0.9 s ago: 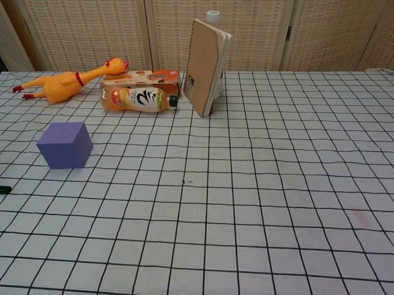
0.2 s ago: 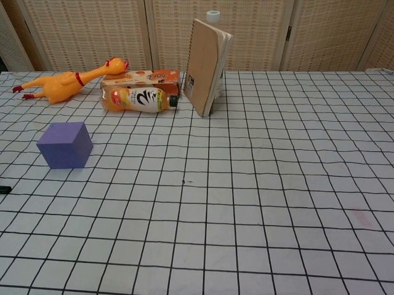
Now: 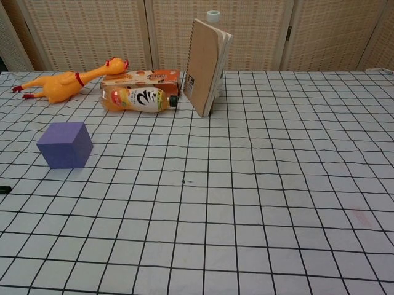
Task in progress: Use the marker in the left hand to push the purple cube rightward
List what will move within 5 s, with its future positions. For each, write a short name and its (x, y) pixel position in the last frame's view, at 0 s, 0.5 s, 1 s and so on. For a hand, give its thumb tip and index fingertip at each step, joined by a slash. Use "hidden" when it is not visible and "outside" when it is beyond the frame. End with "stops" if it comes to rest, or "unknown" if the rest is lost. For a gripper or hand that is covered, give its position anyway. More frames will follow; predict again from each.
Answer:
purple cube: (65, 145) (65, 145) (65, 145) (65, 145) (65, 145) (67, 145) (74, 145) (92, 146) (124, 150) (149, 153) (177, 154)
green marker with black cap: (1, 190) (1, 190) (1, 190) (2, 179) (1, 157) (4, 144) (13, 140) (33, 138) (66, 142) (92, 145) (121, 148)
left robot hand: outside outside outside outside outside outside outside (36, 143)/(45, 133) (68, 147)/(76, 138) (91, 150)/(99, 141) (118, 153)/(126, 144)

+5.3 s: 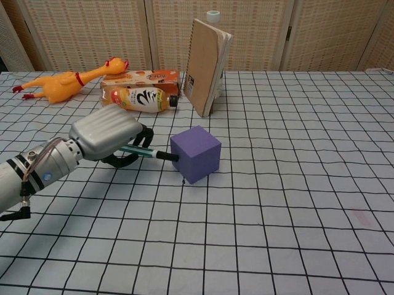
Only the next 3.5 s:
purple cube: (196, 154) (213, 149) (225, 143) (239, 139) stops
green marker with black cap: (141, 151) (166, 151) (186, 146) (211, 144) (200, 138) (135, 130) (60, 142) (33, 158)
left robot hand: (137, 156)/(145, 147) (161, 155)/(169, 147) (180, 151)/(188, 142) (204, 148)/(212, 139) (194, 142)/(202, 133) (131, 135)/(139, 126) (56, 147)/(65, 138) (25, 161)/(44, 145)

